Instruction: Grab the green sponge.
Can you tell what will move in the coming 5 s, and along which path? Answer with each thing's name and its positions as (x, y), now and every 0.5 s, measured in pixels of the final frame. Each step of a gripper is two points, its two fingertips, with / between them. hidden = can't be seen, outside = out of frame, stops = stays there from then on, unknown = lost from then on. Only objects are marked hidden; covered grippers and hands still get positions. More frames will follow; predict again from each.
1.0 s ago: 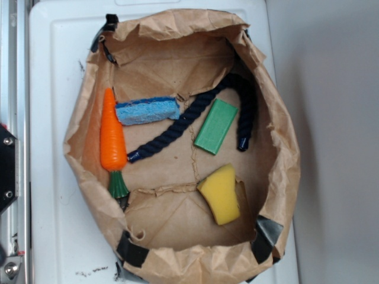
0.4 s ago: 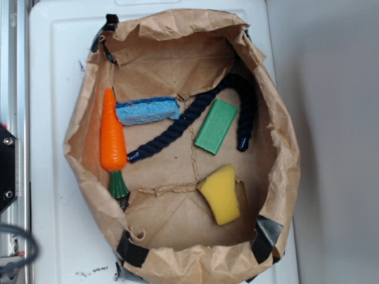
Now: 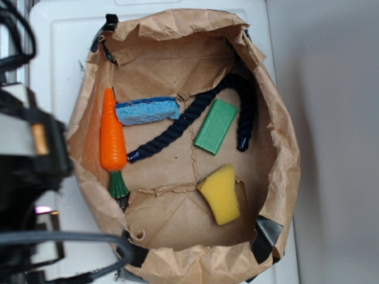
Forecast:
yellow sponge: (220, 193) (220, 193) (220, 193) (220, 193) (220, 193) (220, 193) (220, 193) hidden hidden hidden (204, 172)
black robot gripper: (50, 222)/(50, 160) (107, 205)/(142, 172) (178, 172)/(228, 154) (187, 135)/(237, 128) (189, 121)/(238, 120) (185, 147)/(229, 144) (192, 176)/(232, 172) (198, 185)/(234, 179) (204, 195)/(237, 186) (197, 182)/(229, 177) (192, 175)/(225, 172)

